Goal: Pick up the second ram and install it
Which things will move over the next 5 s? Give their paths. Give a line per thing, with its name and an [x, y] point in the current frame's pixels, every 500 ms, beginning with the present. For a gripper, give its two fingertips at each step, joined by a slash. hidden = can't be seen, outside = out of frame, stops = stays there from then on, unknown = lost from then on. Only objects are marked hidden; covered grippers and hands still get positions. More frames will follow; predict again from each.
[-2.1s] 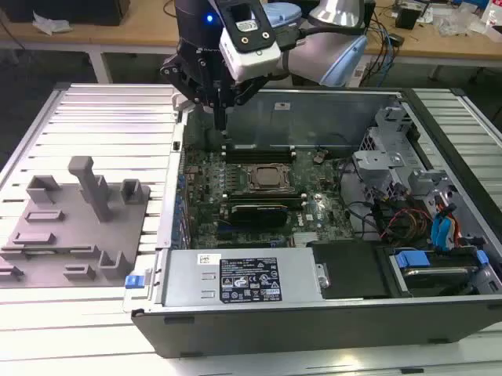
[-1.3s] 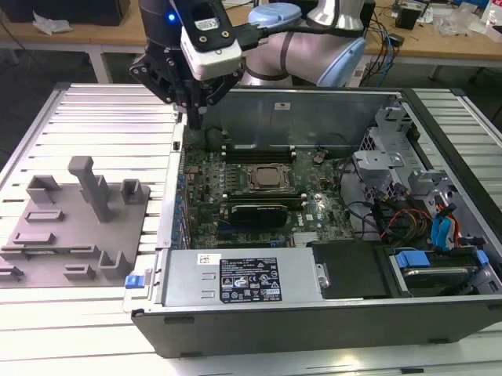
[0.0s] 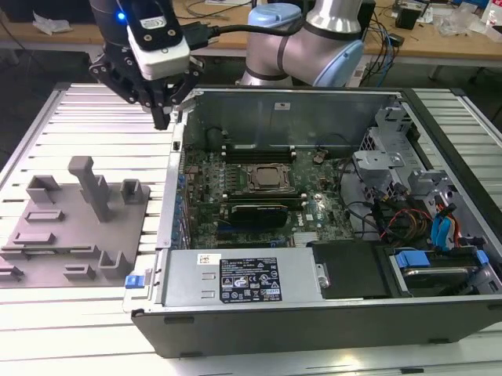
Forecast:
gripper: [157, 131]/[157, 131] [144, 131]/[144, 131] [135, 131]/[135, 131] [123, 131]/[123, 131] [110, 131]/[110, 131] [99, 131]/[98, 131] [89, 131]/[88, 131] [78, 131]/[77, 131] [70, 131]/[70, 131] [56, 131]/[55, 131] [42, 131]/[42, 131]

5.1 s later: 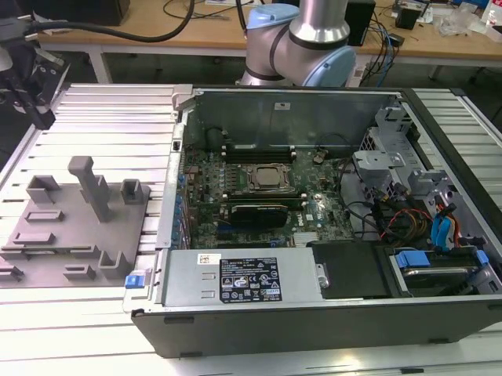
gripper: [39, 131]/[39, 131] [31, 131]/[31, 131] [24, 131]/[24, 131] [17, 131]/[17, 131] [9, 131]/[9, 131] [6, 137]/[5, 137] [3, 141]/[2, 141] outside stops

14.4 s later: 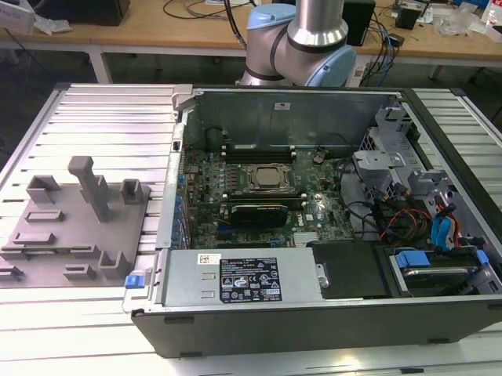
gripper: outside outside outside outside outside outside outside outside [1, 157]/outside [4, 161]/outside [6, 164]/outside

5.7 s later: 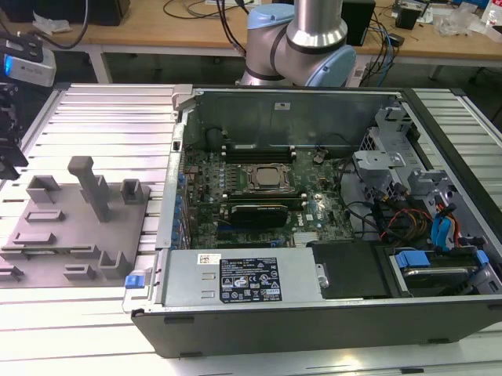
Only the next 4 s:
gripper: [11, 171]/[3, 182] [13, 173]/[5, 185] [16, 176]/[7, 188] [18, 179]/[10, 191] [20, 181]/[12, 193] [21, 183]/[13, 195] [22, 185]/[15, 196] [24, 187]/[17, 198] [26, 189]/[18, 200]

